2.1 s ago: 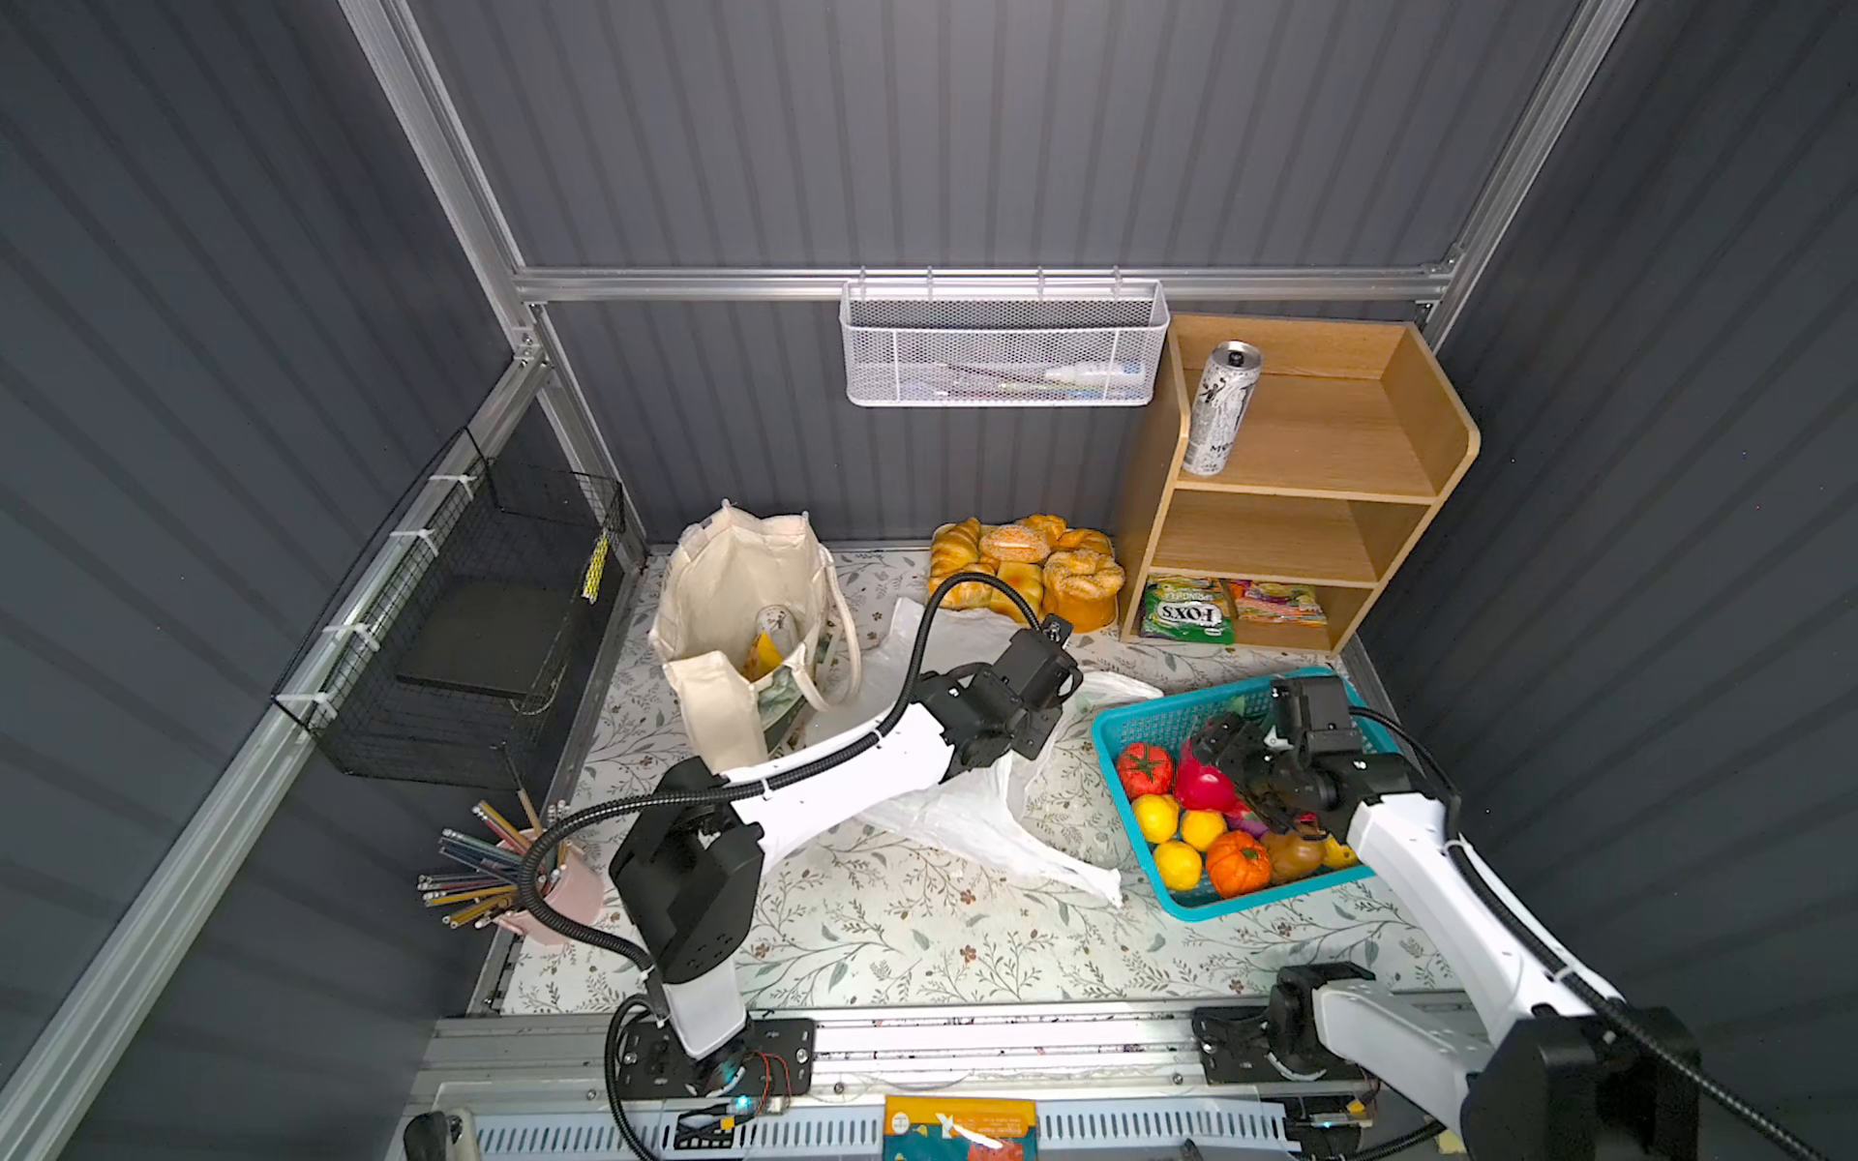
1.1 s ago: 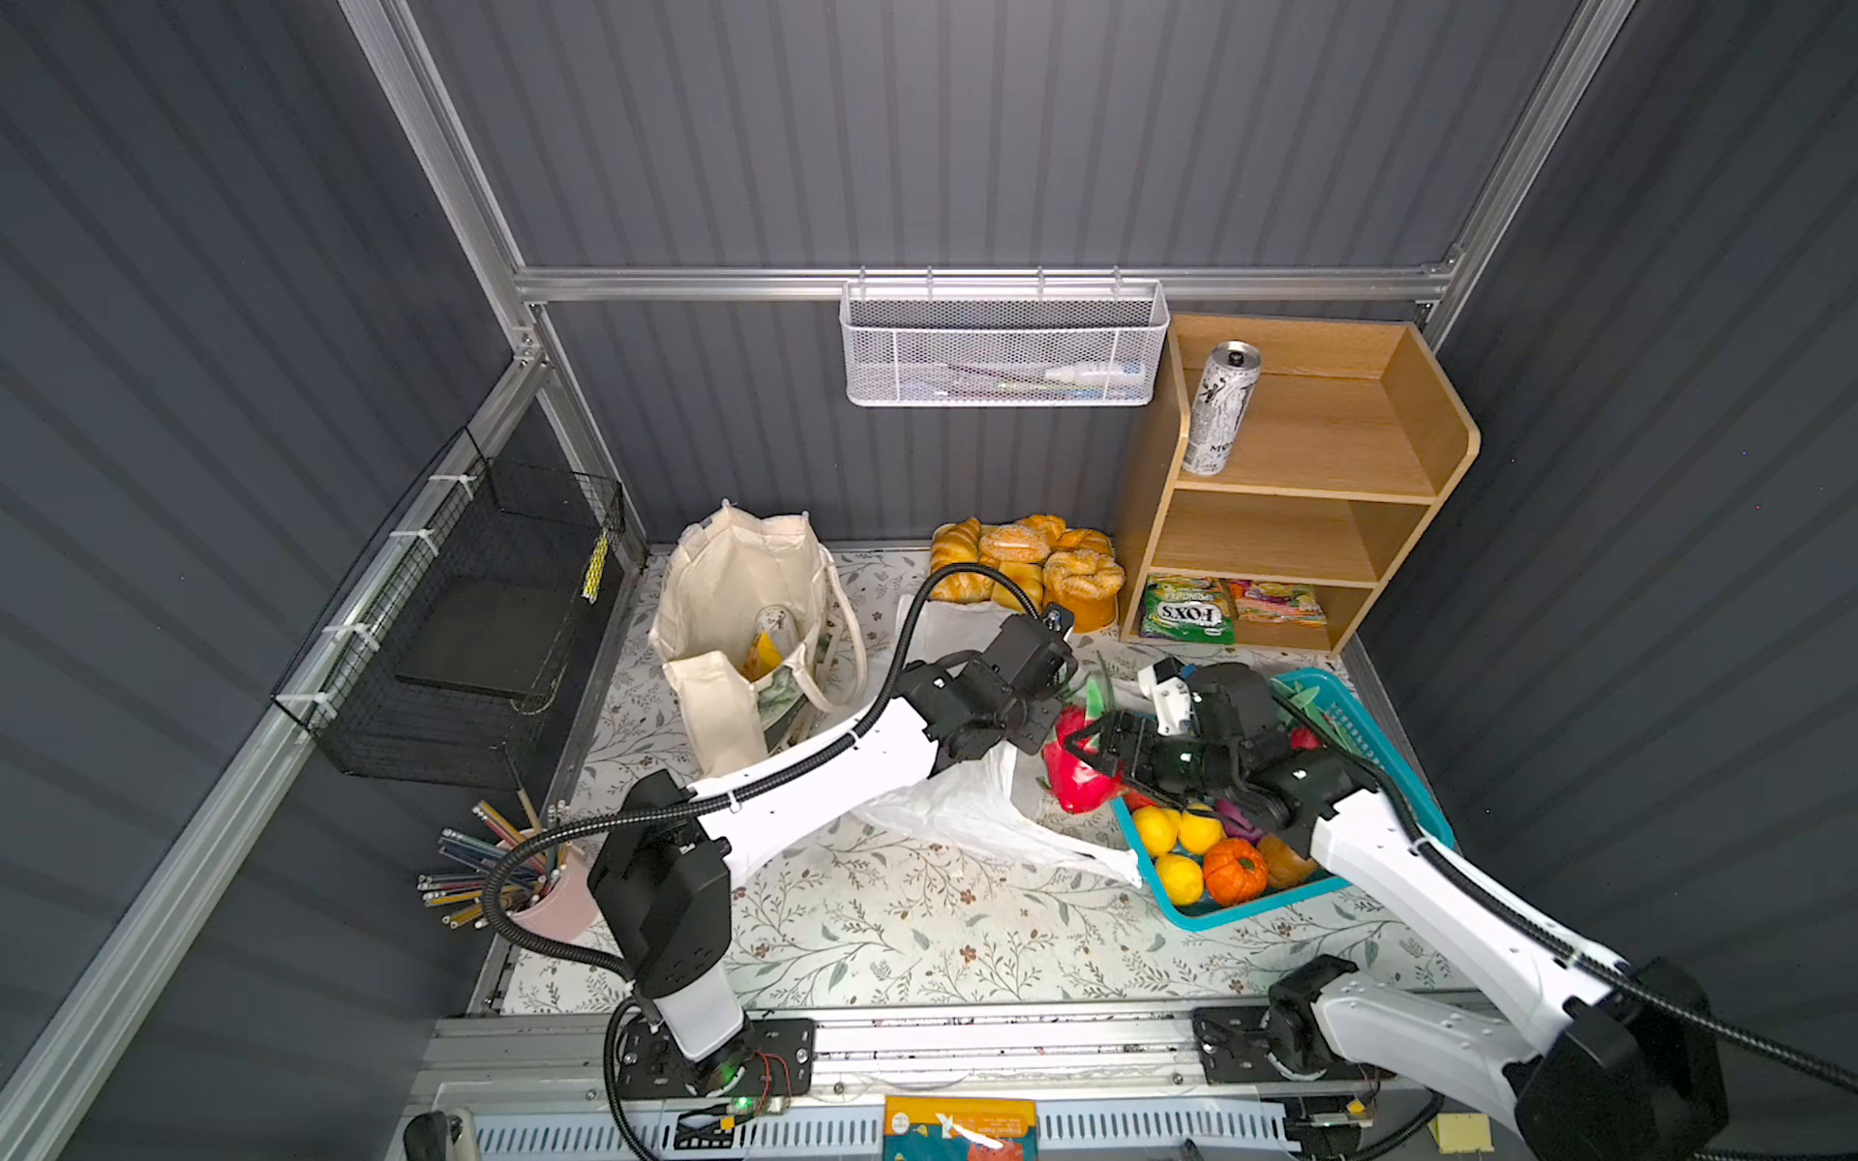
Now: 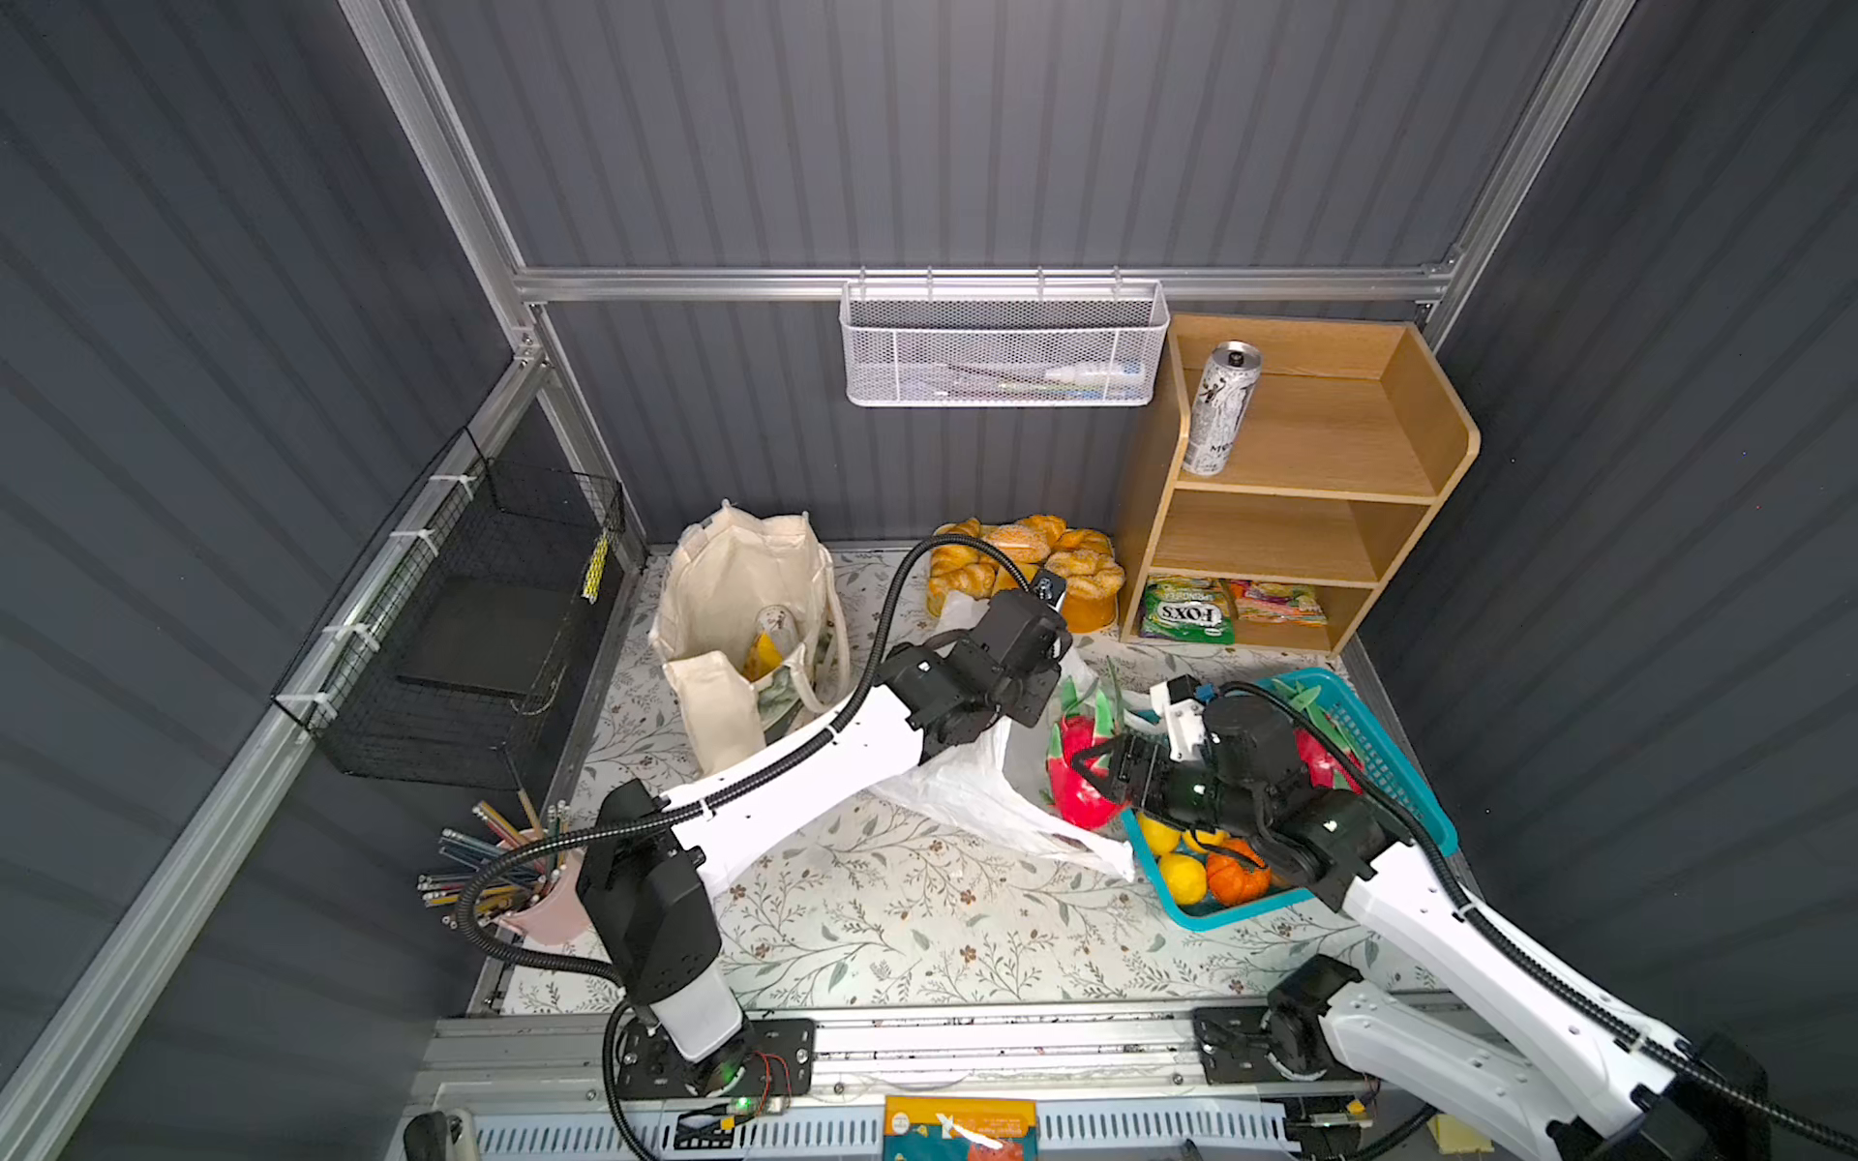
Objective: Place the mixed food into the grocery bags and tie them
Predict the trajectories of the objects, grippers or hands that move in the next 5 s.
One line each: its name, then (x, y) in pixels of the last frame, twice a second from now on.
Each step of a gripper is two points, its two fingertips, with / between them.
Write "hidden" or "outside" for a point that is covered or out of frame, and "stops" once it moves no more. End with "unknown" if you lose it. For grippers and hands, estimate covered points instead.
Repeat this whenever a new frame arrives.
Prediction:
pink dragon fruit: (1083, 769) (1078, 797) hidden hidden hidden hidden hidden hidden (1007, 752) hidden hidden
robot's left gripper: (1023, 661)/(1023, 661) (1023, 660)/(1023, 660) (1030, 675)/(1030, 675) (1036, 665)/(1036, 665) (1033, 656)/(1033, 656) (1012, 683)/(1012, 683) (1006, 683)/(1006, 683) (1012, 693)/(1012, 693) (1008, 696)/(1008, 696) (1011, 698)/(1011, 698) (1030, 697)/(1030, 697)
robot's right gripper: (1075, 756)/(1114, 773) (1069, 798)/(1105, 798) (1037, 774)/(1076, 782) (979, 711)/(1020, 726) (1008, 724)/(1056, 734) (1220, 709)/(1288, 742) (1298, 729)/(1376, 769) (1289, 728)/(1346, 762) (1321, 692)/(1364, 725) (1277, 724)/(1343, 773) (1261, 754)/(1327, 798)

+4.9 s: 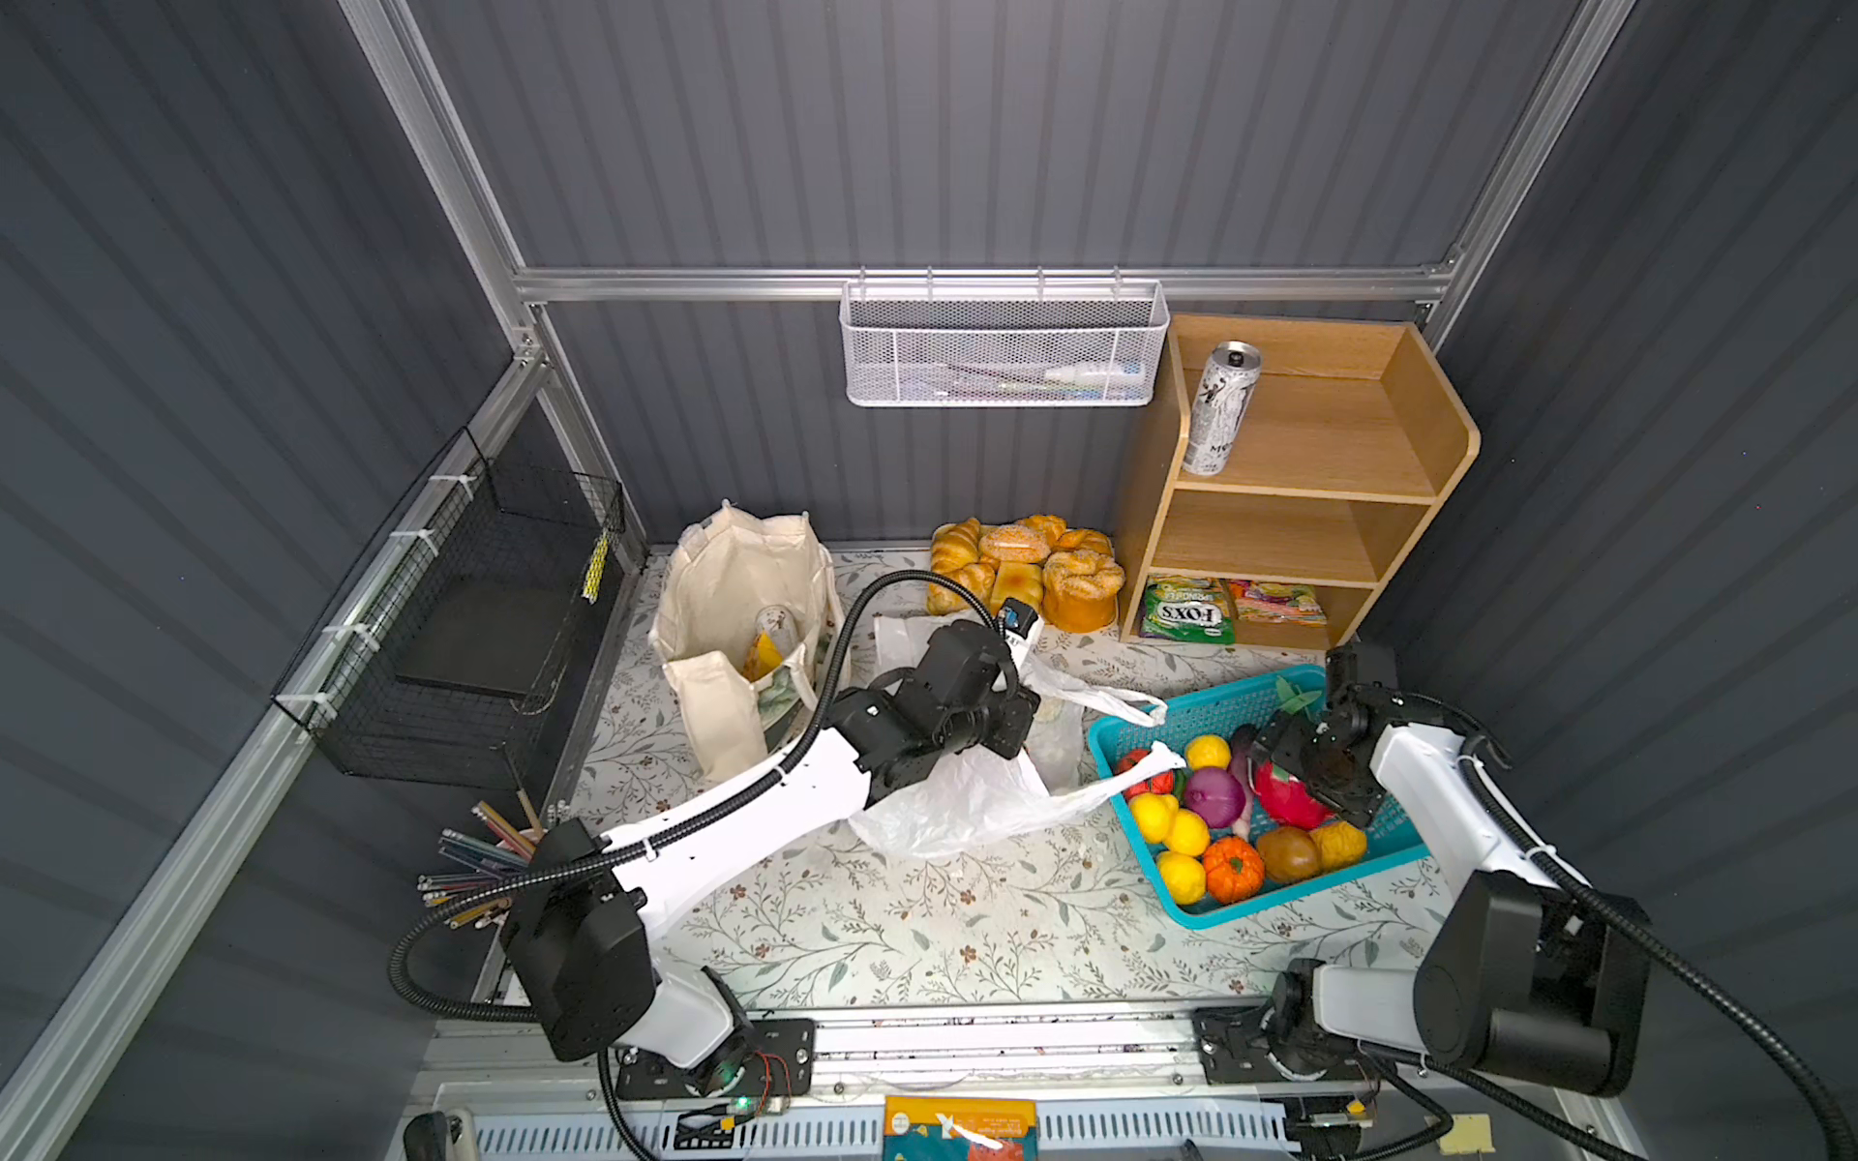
white plastic grocery bag: (987, 755) (987, 755) (987, 757) (986, 757) (983, 756) (980, 751) (972, 730) (968, 713) stops
pink dragon fruit: (1292, 778) (1263, 756) (1216, 720) (1153, 698) (1094, 750) (1042, 784) (1022, 775) hidden (1010, 711) stops
robot's left gripper: (1027, 695)/(1027, 695) (1031, 701)/(1031, 701) (1023, 706)/(1023, 706) (1017, 724)/(1017, 724) (1013, 685)/(1013, 685) (1020, 678)/(1020, 678) (1020, 688)/(1020, 688) (1005, 661)/(1005, 661) (993, 671)/(993, 671) stops
robot's right gripper: (1264, 750)/(1331, 795) (1258, 749)/(1318, 791) (1274, 706)/(1327, 753) (1128, 676)/(1170, 697) (1065, 761)/(1107, 767) (1009, 795)/(1055, 796) (953, 721)/(1002, 727) (958, 719)/(1012, 722) (1025, 717)/(1080, 718) (1058, 704)/(1128, 709) (1116, 646)/(1186, 669)

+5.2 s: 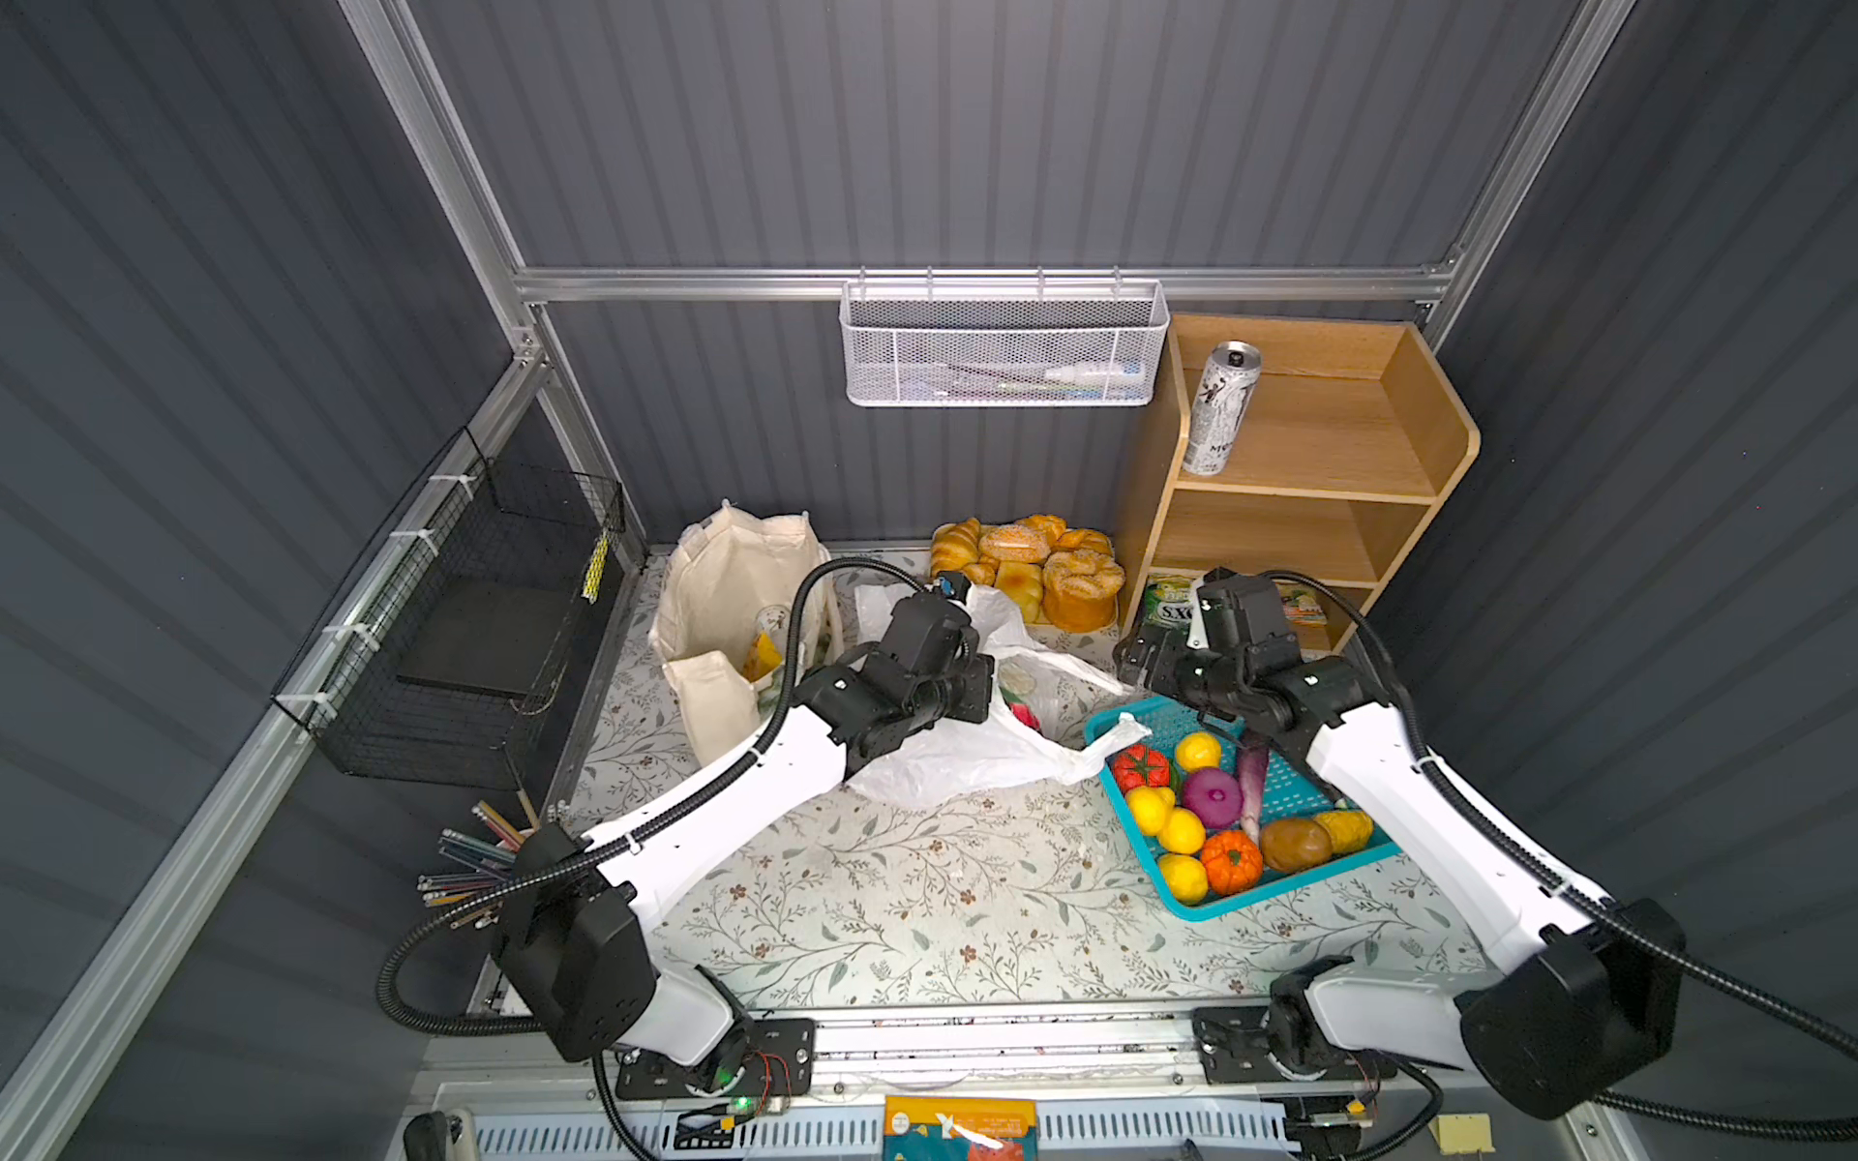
white plastic grocery bag: (972, 714) (972, 714) (972, 714) (999, 705) (987, 710) (985, 721) (998, 724) (994, 719) (985, 714) (993, 720) (1007, 741)
pink dragon fruit: (1010, 720) (1010, 720) (1010, 720) hidden hidden (1032, 784) (1036, 783) (1036, 776) (1034, 764) (1034, 763) hidden
robot's left gripper: (980, 671)/(980, 671) (979, 672)/(979, 672) (979, 672)/(979, 672) (905, 629)/(984, 648) (929, 600)/(1005, 635) (986, 546)/(1057, 593) (1038, 600)/(1042, 602) (1005, 591)/(1005, 591) (990, 594)/(990, 594) (974, 597)/(974, 597) (935, 671)/(935, 671)
robot's right gripper: (1116, 647)/(1180, 671) (1076, 664)/(1122, 685) (1090, 661)/(1090, 661) (1080, 527)/(1080, 527) (1005, 518)/(1005, 518) (1008, 523)/(1008, 523) (1011, 534)/(1012, 534) (1087, 541)/(1130, 535) (1121, 772)/(1180, 778) (1104, 656)/(1104, 656) (1094, 598)/(1094, 598)

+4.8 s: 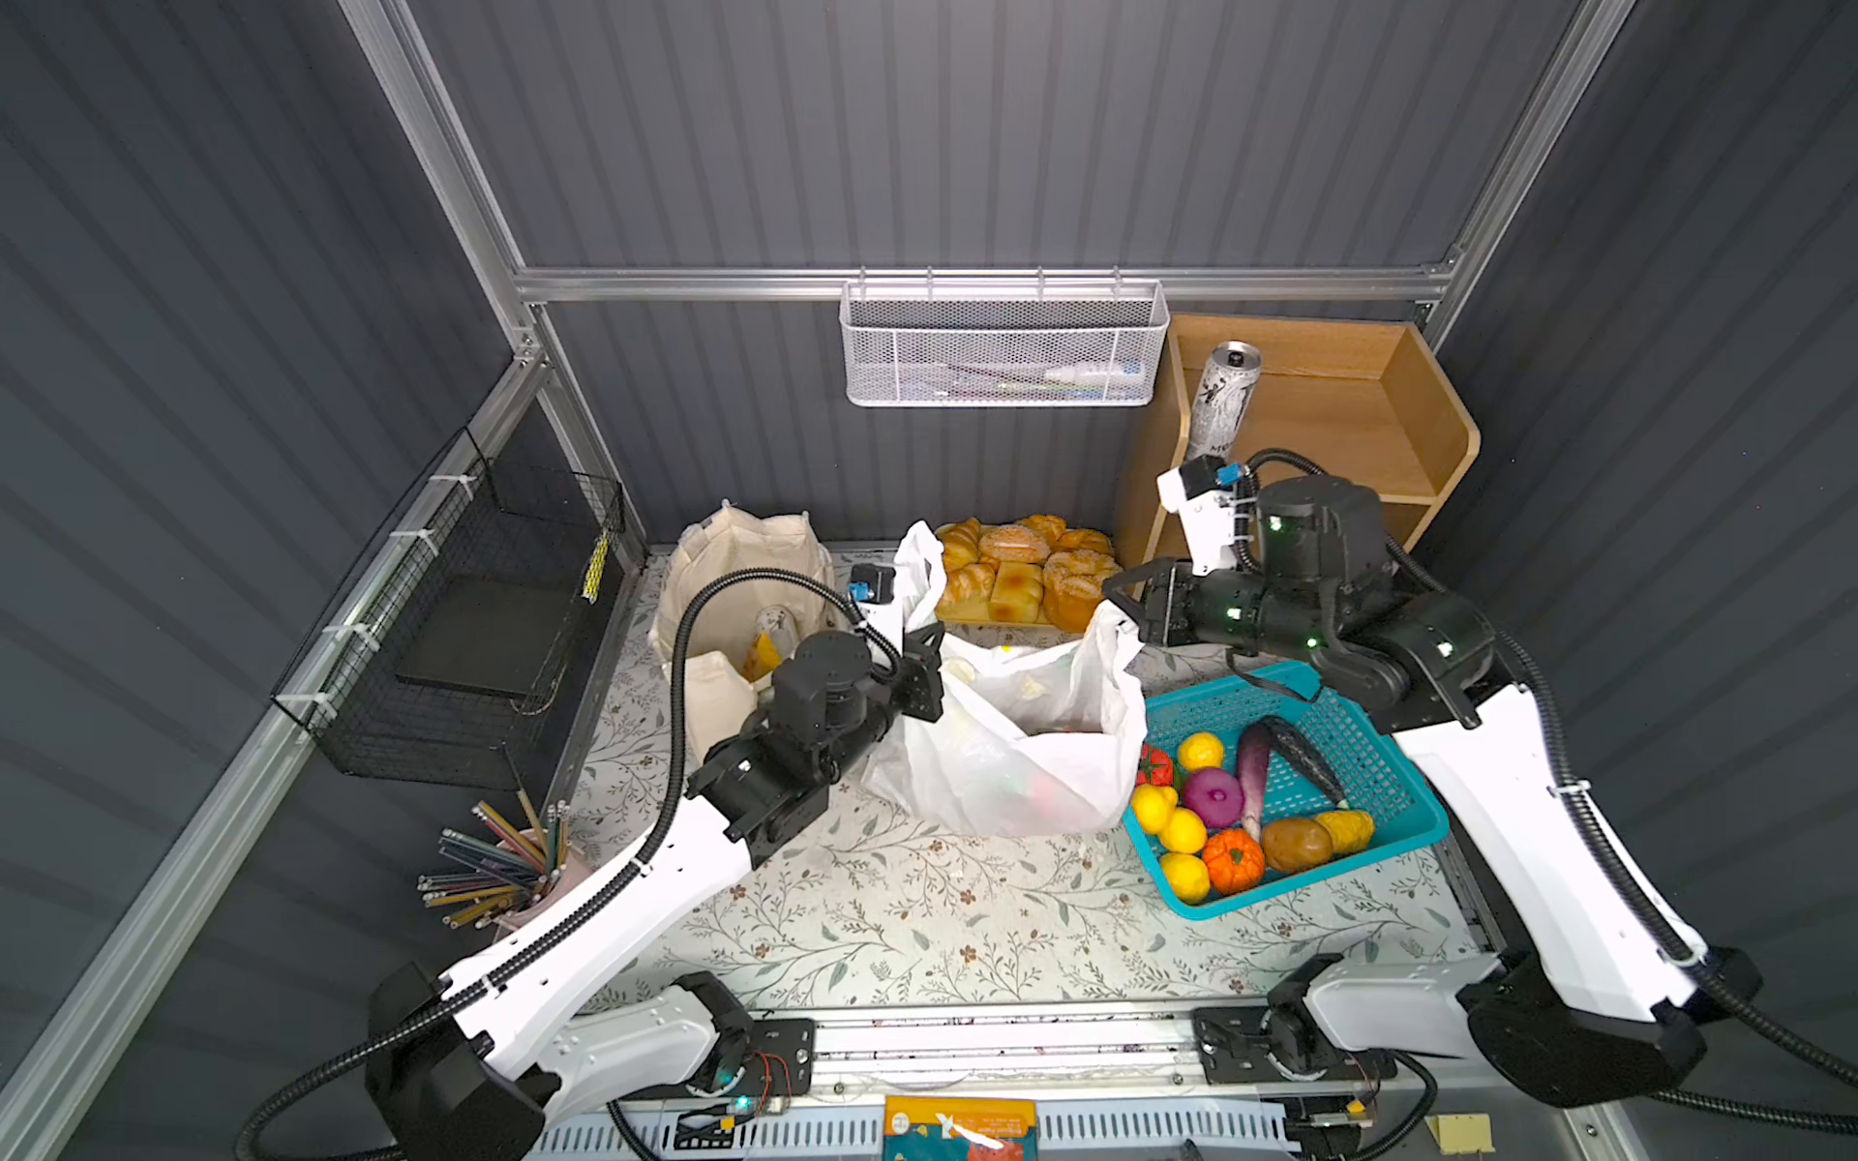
white plastic grocery bag: (1010, 731) (1002, 760) (1000, 766) (999, 772) (999, 772) (993, 769) (994, 763) stops
robot's left gripper: (942, 628)/(942, 628) (946, 667)/(946, 667) (989, 678)/(989, 678) (1008, 681)/(1008, 681) (988, 660)/(1026, 684) (1008, 666)/(1008, 666) (1002, 672)/(1002, 672) (1006, 677)/(1006, 677) (1012, 672)/(1012, 672) (1016, 671)/(1024, 684) (1012, 686)/(1020, 707)
robot's right gripper: (1103, 587)/(1104, 587) (1083, 613)/(1083, 613) (1084, 592)/(1136, 579) (991, 599)/(1024, 583) (988, 586)/(988, 586) (1006, 597)/(1040, 582) (1070, 728)/(1119, 703) (1063, 630)/(1064, 630) (1037, 655)/(1038, 655) (989, 653)/(989, 653) (994, 644)/(994, 644)

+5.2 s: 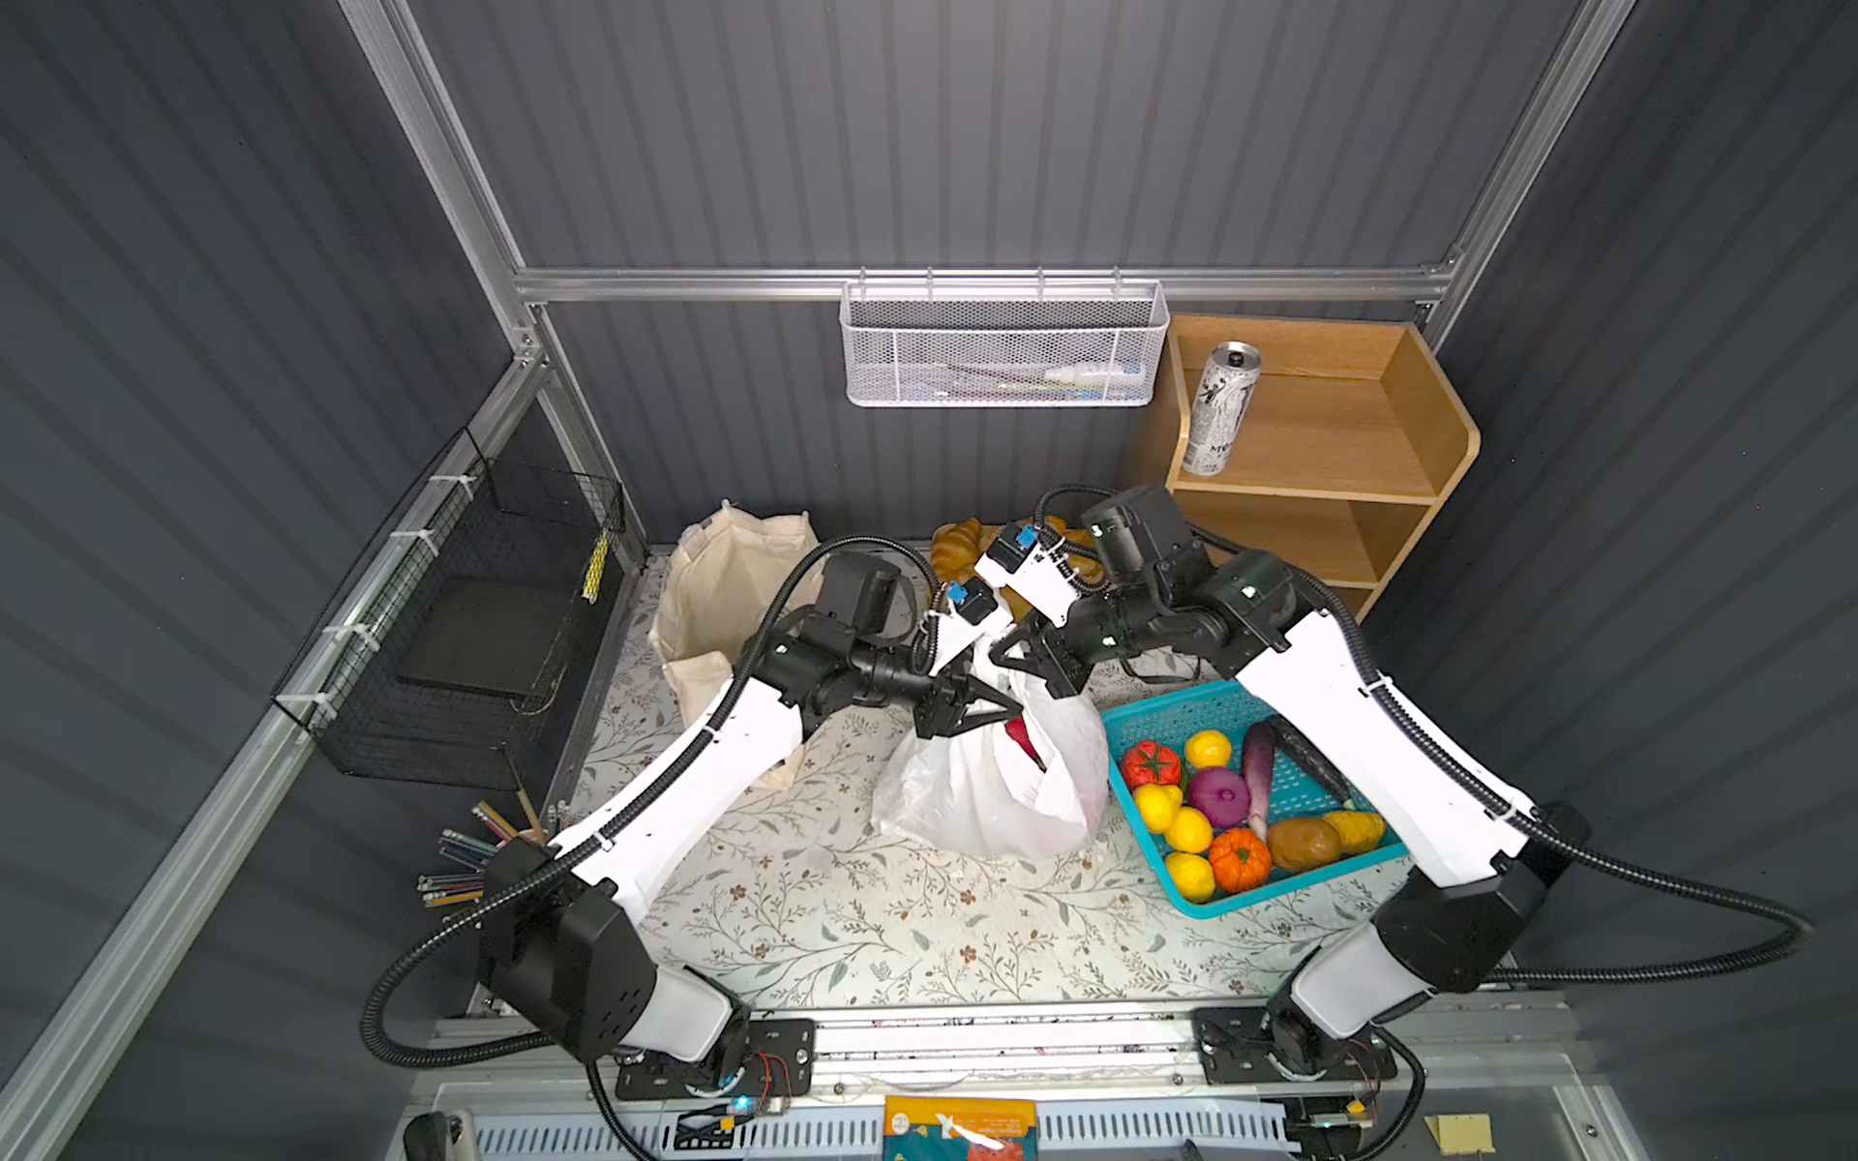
robot's left gripper: (1012, 687)/(1020, 710) (1015, 681)/(1024, 708) (1014, 687)/(1014, 687) (1014, 681)/(1014, 681) (1013, 679)/(1015, 683) (996, 688)/(999, 693) (1000, 673)/(1000, 673) (1012, 682)/(1012, 682) (990, 653)/(993, 666) (998, 660)/(998, 671) (974, 671)/(972, 689)
robot's right gripper: (990, 656)/(990, 656) (964, 665)/(964, 665) (959, 655)/(971, 640) (1010, 621)/(1042, 589) (991, 628)/(1001, 619) (993, 647)/(993, 647) (1031, 632)/(1055, 609) (1021, 654)/(1050, 622) (1047, 630)/(1047, 630) (1005, 635)/(1005, 635) (978, 671)/(978, 671)

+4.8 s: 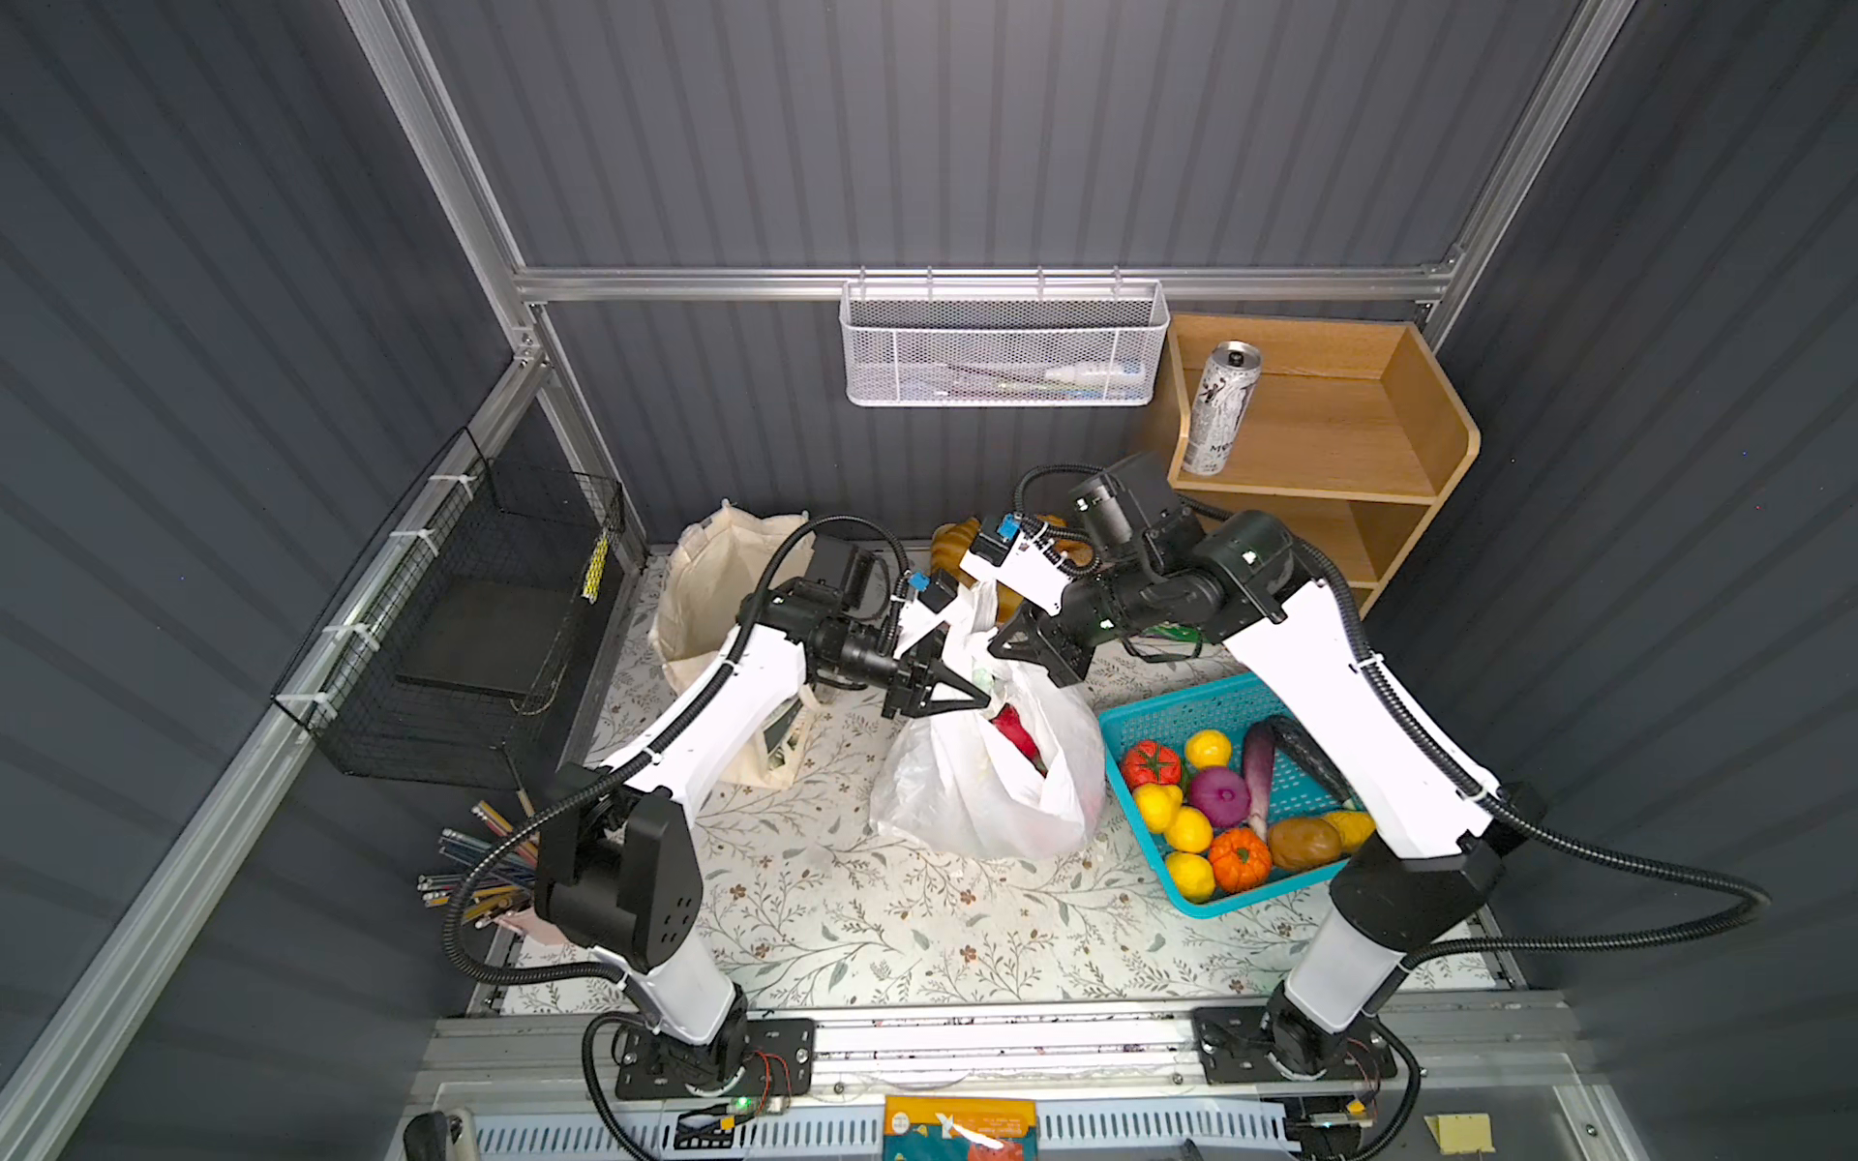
robot's left gripper: (987, 682)/(986, 699) (968, 672)/(966, 693) (961, 697)/(959, 725) (976, 679)/(977, 708) (984, 681)/(984, 692) (982, 681)/(982, 681) (983, 673)/(983, 673) (984, 664)/(984, 668) (987, 628)/(987, 628) stops
robot's right gripper: (988, 650)/(988, 650) (960, 677)/(960, 676) (931, 661)/(931, 661) (917, 677)/(917, 677) (923, 659)/(923, 658) (980, 669)/(1006, 636) (964, 601)/(996, 579) (966, 589)/(966, 589) (1002, 603)/(1002, 603) (1023, 654)/(1041, 640) (997, 584)/(1032, 560)

